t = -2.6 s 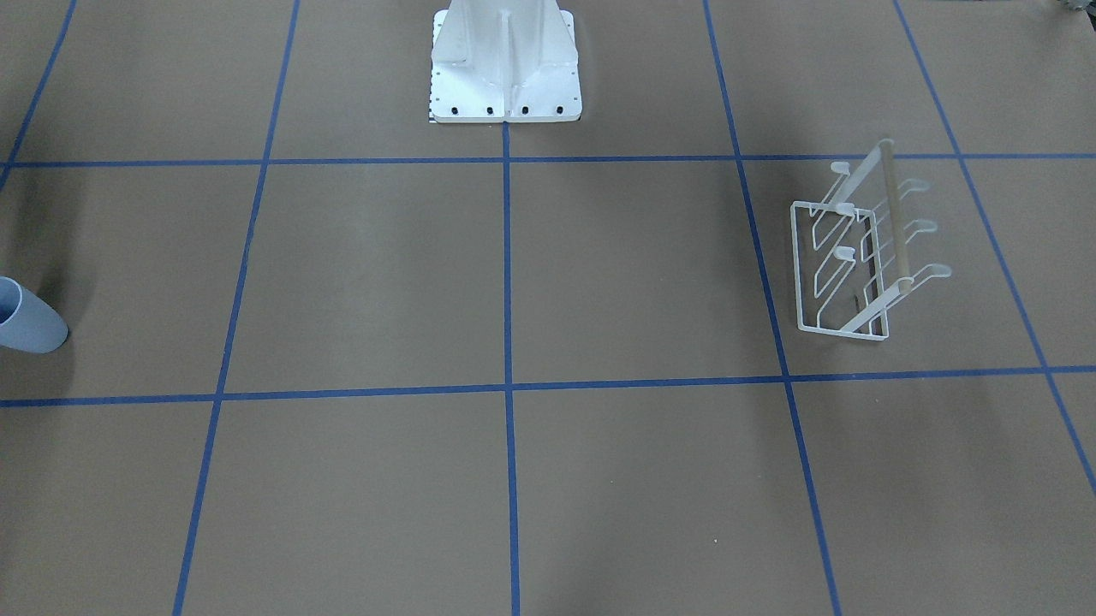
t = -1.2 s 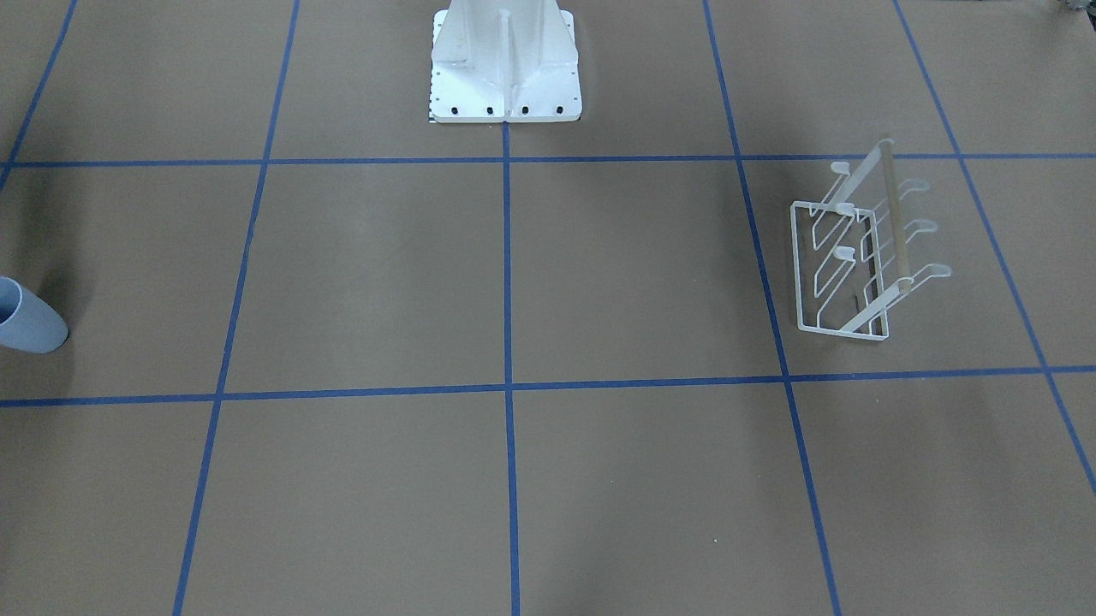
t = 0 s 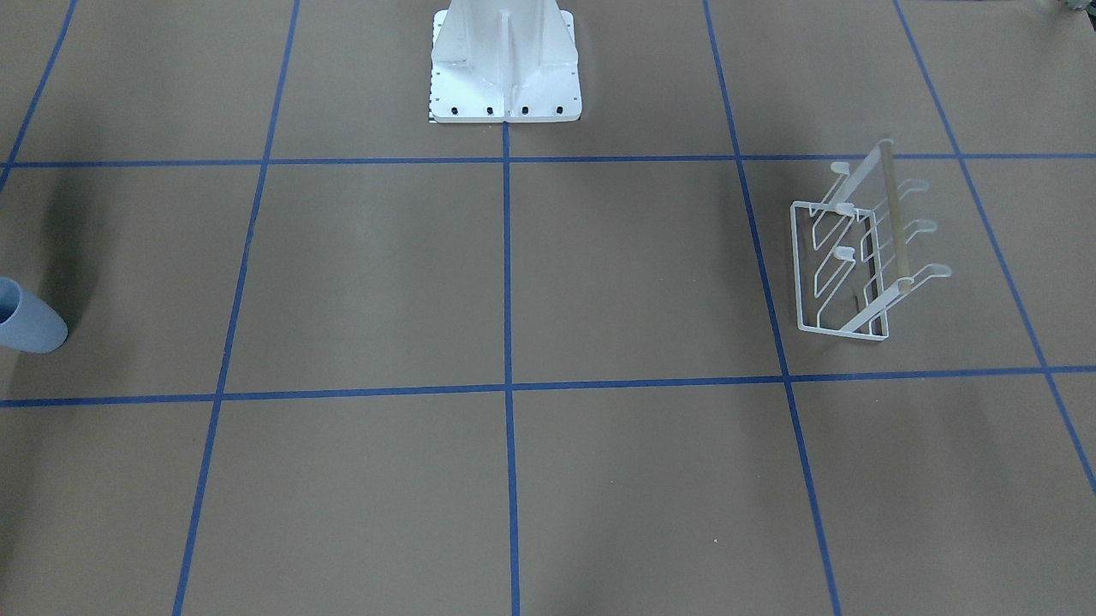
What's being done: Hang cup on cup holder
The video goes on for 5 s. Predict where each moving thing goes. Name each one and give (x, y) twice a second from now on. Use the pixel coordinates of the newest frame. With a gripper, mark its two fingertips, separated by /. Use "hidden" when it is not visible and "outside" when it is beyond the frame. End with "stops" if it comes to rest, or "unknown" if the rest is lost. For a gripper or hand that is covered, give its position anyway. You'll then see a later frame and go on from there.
light blue cup: (26, 317) (26, 317) (26, 317) (27, 318) (48, 309) (97, 287) (147, 257) (206, 198) (249, 137) (289, 75) (336, 50)
robot's left gripper: outside outside outside outside outside outside outside outside/(1071, 222) (974, 218)/(945, 173) (805, 180)/(798, 120) (649, 125)/(654, 60)
robot's right gripper: outside outside (0, 307)/outside outside outside (37, 297)/(34, 298) (118, 262)/(116, 264) (177, 208)/(175, 210) (211, 155)/(210, 158) (266, 103)/(265, 106) (343, 53)/(344, 57)

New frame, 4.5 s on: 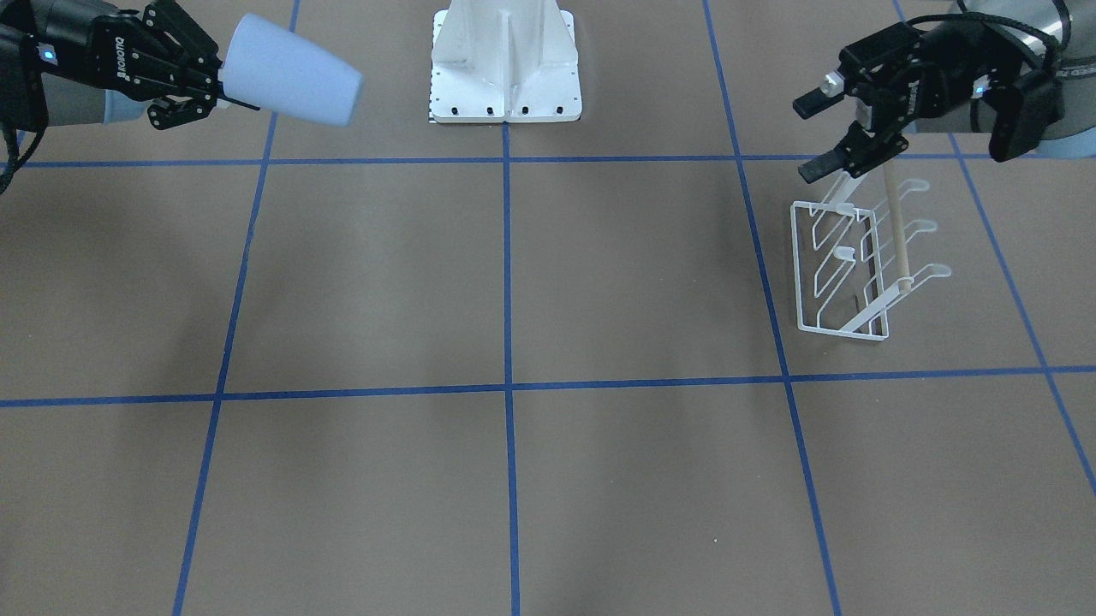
light blue cup: (291, 72) (339, 49) (386, 25) (434, 2) (439, 1) (443, 0) (446, 0) (449, 0) (455, 0) (467, 8) (499, 48)
robot's left gripper: (796, 177)/(790, 117) (641, 122)/(646, 57) (542, 68)/(542, 4) (505, 30)/outside (490, 17)/outside (484, 11)/outside (481, 5)/outside outside outside outside (511, 34)/outside
robot's right gripper: (270, 99)/(270, 103) (347, 50)/(347, 54) (398, 21)/(399, 25) (416, 16)/(416, 20) (420, 13)/(421, 17) (423, 13)/(424, 17) (425, 12)/(426, 16) outside/(427, 22) outside/(416, 47) outside/(389, 69) (288, 74)/(292, 147)

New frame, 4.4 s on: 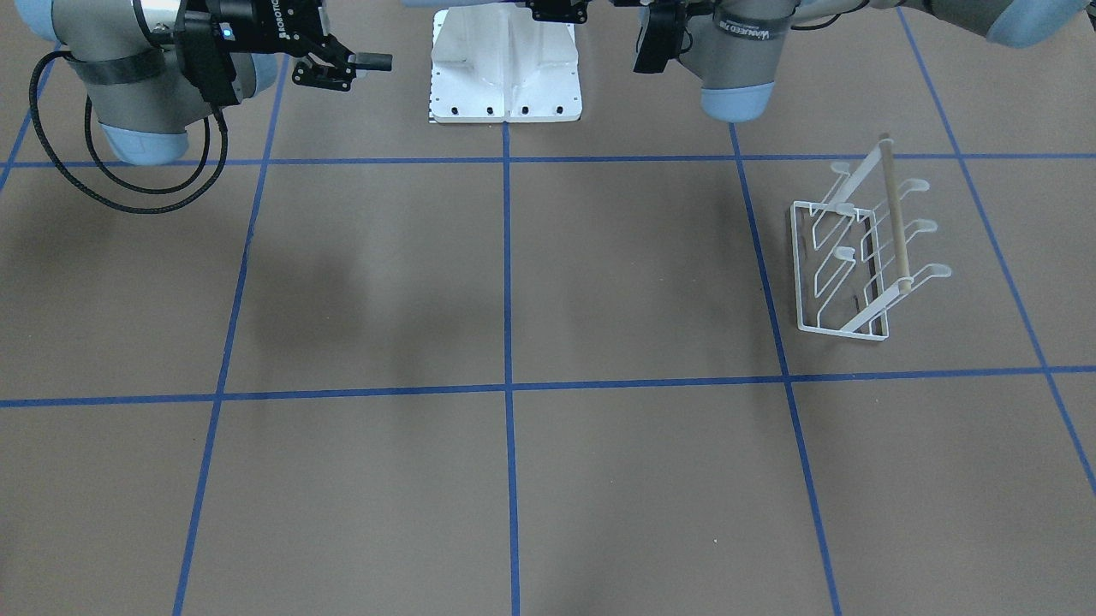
light blue cup: (461, 0) (492, 39) (529, 78) (631, 114) (734, 149) (831, 184) (834, 207) (839, 228) (854, 243) (860, 253) (857, 260)
robot's left gripper: outside (500, 18)/outside (558, 94)/(549, 49) (627, 136)/(594, 97) (780, 151)/(725, 132) (872, 163)/(809, 159) (862, 180)/(804, 178) (879, 216)/(821, 214) (895, 231)/(837, 227) (899, 240)/(842, 236) (896, 249)/(841, 246)
robot's right gripper: outside/(396, 64) (315, 45)/(321, 121) (174, 210)/(163, 269) (33, 349)/outside outside outside outside stops

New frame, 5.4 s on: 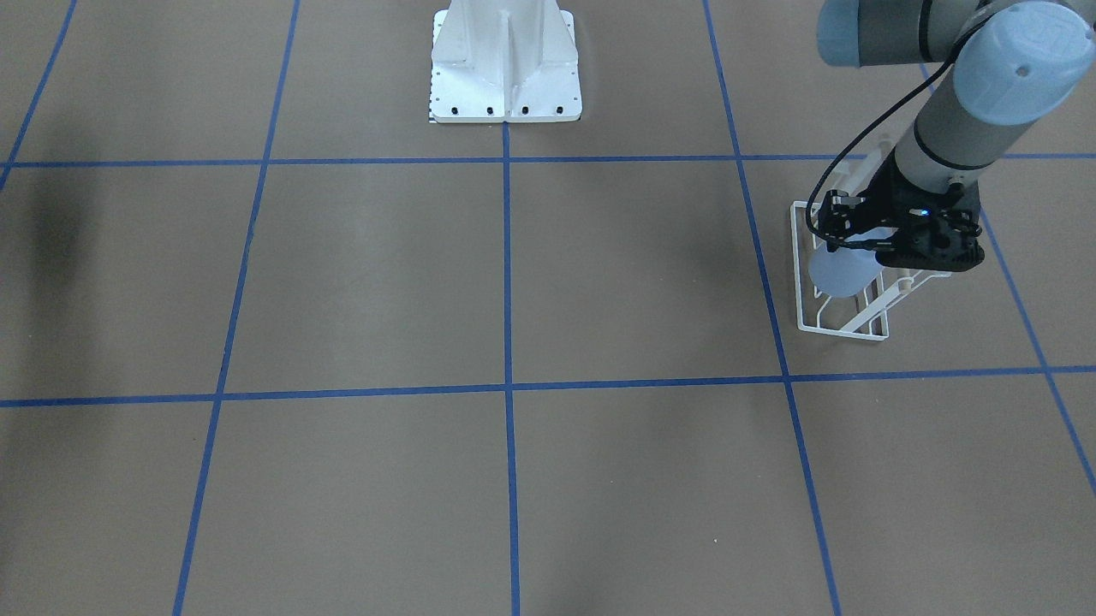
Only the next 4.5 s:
light blue cup: (849, 262) (842, 264) (835, 266) stops
robot's left gripper: (886, 251)/(833, 247) (885, 249)/(831, 245) (900, 248)/(829, 240) (952, 243)/(876, 234) (1074, 239)/(996, 233) outside outside outside stops

